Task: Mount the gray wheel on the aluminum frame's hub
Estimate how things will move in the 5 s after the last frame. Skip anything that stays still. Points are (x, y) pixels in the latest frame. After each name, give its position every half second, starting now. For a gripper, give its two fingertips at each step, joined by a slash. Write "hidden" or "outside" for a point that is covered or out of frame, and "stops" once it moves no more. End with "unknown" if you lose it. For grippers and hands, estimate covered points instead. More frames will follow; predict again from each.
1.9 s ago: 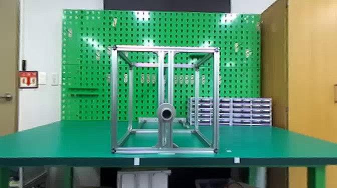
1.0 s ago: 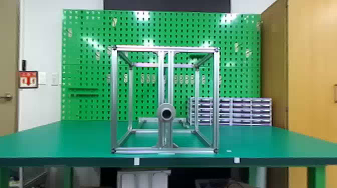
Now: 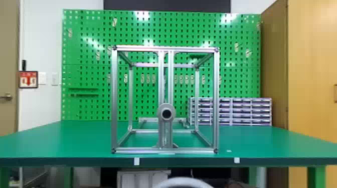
gray five-spoke wheel: (183, 186) (175, 184) (168, 168) (169, 149) (174, 135) (176, 127) (176, 127) (176, 127) (176, 127) (174, 130) (172, 130)
robot's left gripper: outside outside outside outside outside outside outside outside (108, 180)/(137, 176) (118, 160)/(143, 151) (112, 147)/(136, 138)
robot's right gripper: outside outside (209, 171)/(213, 172) (210, 149)/(214, 150) (218, 136)/(221, 137) (217, 135)/(221, 136) (218, 134)/(222, 135) (217, 135)/(220, 136) (217, 135)/(220, 136) (214, 136)/(218, 137) (212, 137)/(216, 138)

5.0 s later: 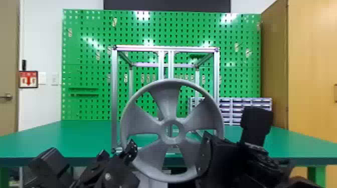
gray five-spoke wheel: (172, 130) (169, 130) (168, 130) (168, 130) (170, 129) (170, 124) (169, 120) (169, 117) (168, 115) stops
robot's left gripper: (112, 147)/(136, 138) (116, 146)/(139, 137) (118, 142)/(137, 134) (125, 137)/(133, 134) (125, 136)/(132, 133) (126, 126)/(132, 123) (126, 123)/(133, 120) (127, 119)/(134, 117) (127, 116)/(133, 114) (125, 116)/(131, 114) (124, 117)/(131, 115)
robot's right gripper: (212, 137)/(216, 138) (210, 137)/(214, 138) (210, 137)/(213, 138) (210, 137)/(214, 138) (211, 136)/(214, 137) (209, 131)/(212, 132) (208, 128)/(211, 129) (206, 126)/(209, 127) (207, 122)/(210, 123) stops

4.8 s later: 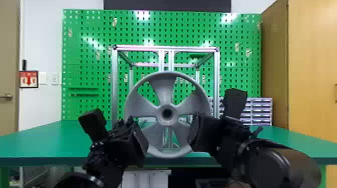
robot's left gripper: (124, 117)/(131, 115) (124, 115)/(130, 113) (121, 116)/(128, 114) (121, 115)/(128, 114) (121, 116)/(128, 114) (117, 117)/(132, 114) (109, 121)/(133, 115) (112, 119)/(137, 113) (108, 119)/(135, 114) (101, 128)/(129, 124) (94, 139)/(124, 138)
robot's right gripper: (206, 123)/(209, 124) (206, 123)/(209, 123) (206, 123)/(209, 124) (207, 125)/(210, 126) (207, 126)/(210, 127) (205, 125)/(215, 128) (199, 124)/(221, 130) (198, 124)/(223, 130) (198, 124)/(223, 131) (202, 133)/(228, 141) (215, 151)/(243, 160)

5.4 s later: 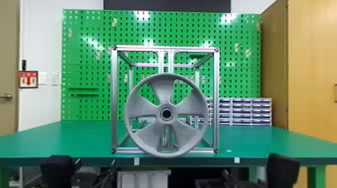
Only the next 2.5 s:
robot's left gripper: (88, 158)/(118, 160) (73, 185)/outside outside outside outside outside
robot's right gripper: (222, 172)/(252, 179) outside outside outside outside outside

